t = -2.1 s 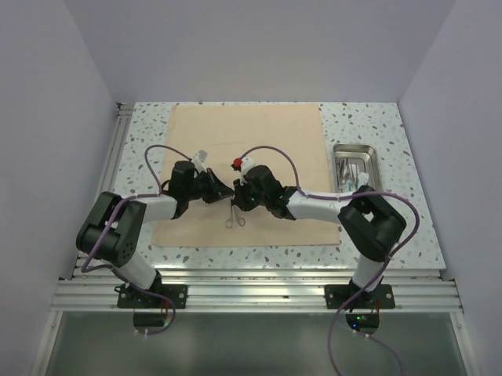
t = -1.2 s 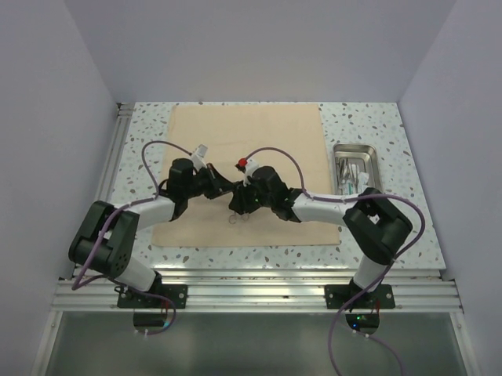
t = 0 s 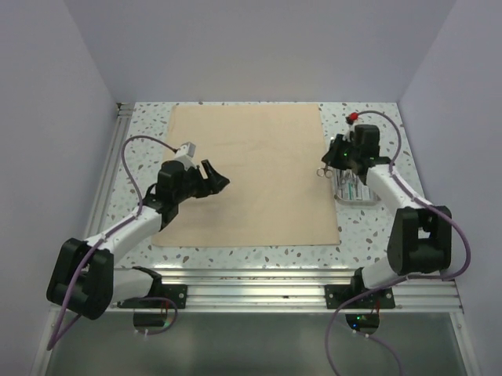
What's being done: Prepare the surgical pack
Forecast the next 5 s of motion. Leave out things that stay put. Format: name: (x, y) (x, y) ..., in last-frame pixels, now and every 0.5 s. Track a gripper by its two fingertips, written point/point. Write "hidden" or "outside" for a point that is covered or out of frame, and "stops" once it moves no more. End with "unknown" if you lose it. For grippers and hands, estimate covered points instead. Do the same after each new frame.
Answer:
steel ring-handled forceps: (328, 161) (350, 169) (346, 172) (345, 175) (345, 175) (346, 175) (346, 171) (347, 164) (348, 166) (345, 159) (314, 163)
steel instrument tray: (358, 174) (358, 174) (358, 174) (358, 174) (358, 174) (358, 174) (357, 171) (356, 167) (355, 172) (351, 166) (320, 170)
robot's left gripper: (213, 183)/(228, 181) (212, 198)/(227, 197) stops
robot's right gripper: (322, 159)/(325, 160) (353, 162)/(356, 163) (344, 169)/(346, 170) (341, 171)/(349, 171) (367, 161)/(376, 164) (373, 165)/(385, 169) (371, 175)/(379, 178) (375, 176)/(376, 176) (373, 183)/(374, 184) (370, 176)/(371, 176) (330, 183)/(331, 184)

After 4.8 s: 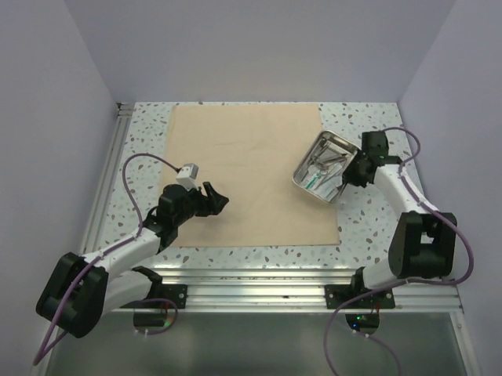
steel ring-handled forceps: (321, 160) (304, 168) (287, 177) (280, 180) (279, 178) (279, 178) (279, 178) (279, 178) (282, 180) (287, 183) (286, 186)
steel instrument tray: (326, 167) (309, 176) (292, 186) (285, 189) (285, 188) (285, 188) (285, 188) (285, 188) (286, 191) (289, 194) (285, 197)
beige wrapping cloth: (246, 175) (246, 175) (246, 175) (246, 175) (246, 175) (246, 175) (246, 175) (246, 175) (253, 175) (263, 175) (269, 174)
robot's left gripper: (212, 199)/(227, 199) (212, 198)/(227, 198) (212, 199)/(227, 198) (211, 198)/(226, 198) (203, 198)/(221, 198) (183, 211)/(206, 204) (178, 228)/(199, 215) (175, 240)/(193, 225) (173, 245)/(188, 231) (182, 226)/(182, 226) (189, 185)/(189, 185)
robot's right gripper: (346, 179)/(346, 179) (314, 194)/(315, 194) (304, 203)/(305, 203) (301, 196)/(306, 201) (307, 173)/(322, 183) (323, 139)/(336, 146) (316, 139)/(327, 144) (315, 139)/(319, 141) (317, 139)/(317, 139) (331, 148)/(331, 148) (347, 171)/(347, 172)

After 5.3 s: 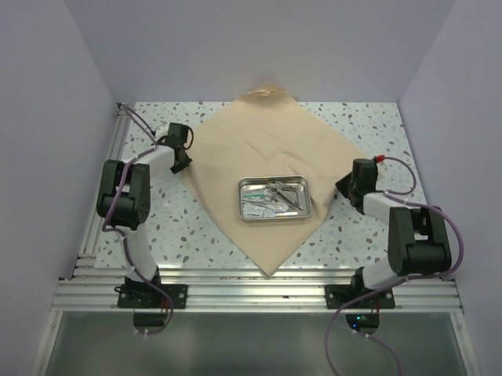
steel instrument tray: (275, 198) (272, 197) (272, 197) (272, 197) (270, 198) (266, 198) (266, 196) stops
robot's left gripper: (180, 167)/(180, 167) (165, 170)/(178, 164) (186, 170)/(201, 164) (198, 178)/(204, 176) (229, 187)/(230, 186) (231, 188)/(232, 187) (230, 181)/(231, 180) (220, 180)/(229, 178) (198, 181)/(223, 178) (191, 193)/(215, 191) (191, 197)/(215, 195)
robot's right gripper: (338, 182)/(339, 183) (347, 173)/(355, 181) (339, 175)/(339, 175) (317, 187)/(317, 187) (307, 198)/(307, 198) (304, 193)/(304, 193) (302, 185)/(302, 185) (300, 170)/(308, 172) (270, 232)/(286, 221) (260, 278)/(269, 261) (259, 272)/(265, 260)

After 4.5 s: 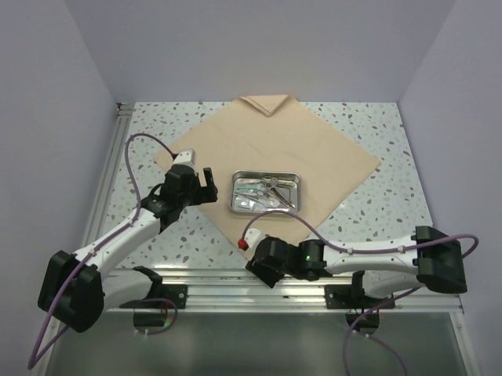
beige wrapping cloth: (267, 175) (267, 175) (267, 175) (267, 171) (267, 165) (267, 162) stops
robot's left gripper: (191, 192)/(216, 190) (191, 196)/(215, 194) (193, 196)/(216, 195) (216, 202)/(234, 205) (231, 199)/(246, 206) (245, 197)/(246, 197) (245, 196)/(245, 196) (242, 193)/(247, 195) (221, 173)/(235, 174) (234, 162)/(241, 161) (246, 167)/(249, 167)
robot's right gripper: (261, 275)/(270, 259) (259, 272)/(266, 260) (261, 264)/(261, 264) (252, 227)/(252, 227) (255, 195)/(255, 195) (253, 189)/(258, 186) (250, 184)/(256, 180) (254, 181)/(254, 181) (256, 179)/(256, 179) (259, 171)/(259, 171) (262, 160)/(262, 160)

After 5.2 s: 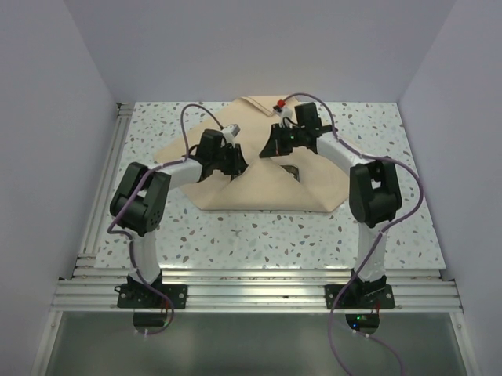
robot's left gripper: (247, 170)/(250, 170) (247, 162)/(250, 162) (238, 161)/(243, 161) (229, 148)/(235, 147) (225, 153)/(230, 153) (219, 156)/(224, 155) (226, 159)/(231, 158) (233, 159)/(238, 159) (233, 167)/(235, 167) (229, 173)/(231, 173) (210, 171)/(224, 170)
robot's right gripper: (261, 155)/(261, 155) (262, 151)/(262, 151) (260, 155)/(260, 155) (262, 157)/(262, 157) (262, 158)/(262, 158) (263, 163)/(263, 163) (262, 168)/(262, 168) (262, 168)/(262, 168) (262, 170)/(262, 170) (259, 174)/(259, 174) (258, 168)/(258, 168)

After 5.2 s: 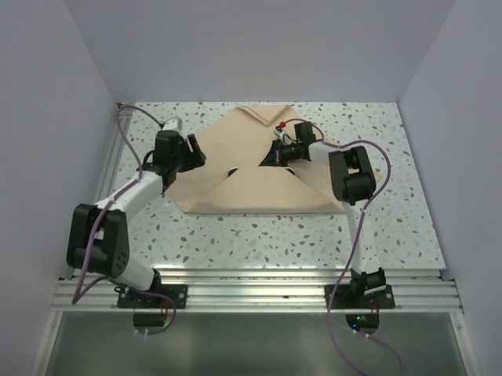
beige wrapping cloth: (264, 164) (265, 164) (266, 164) (267, 164) (268, 164) (270, 164) (273, 163) (279, 163) (283, 162) stops
robot's left gripper: (188, 162)/(204, 157) (149, 178)/(161, 169) (150, 175)/(160, 168) (150, 170)/(155, 166) (157, 168)/(157, 168) (161, 161)/(161, 161) (187, 145)/(187, 145) (218, 138)/(218, 138) (247, 135)/(247, 135) (269, 139)/(269, 139) (283, 147)/(283, 147)

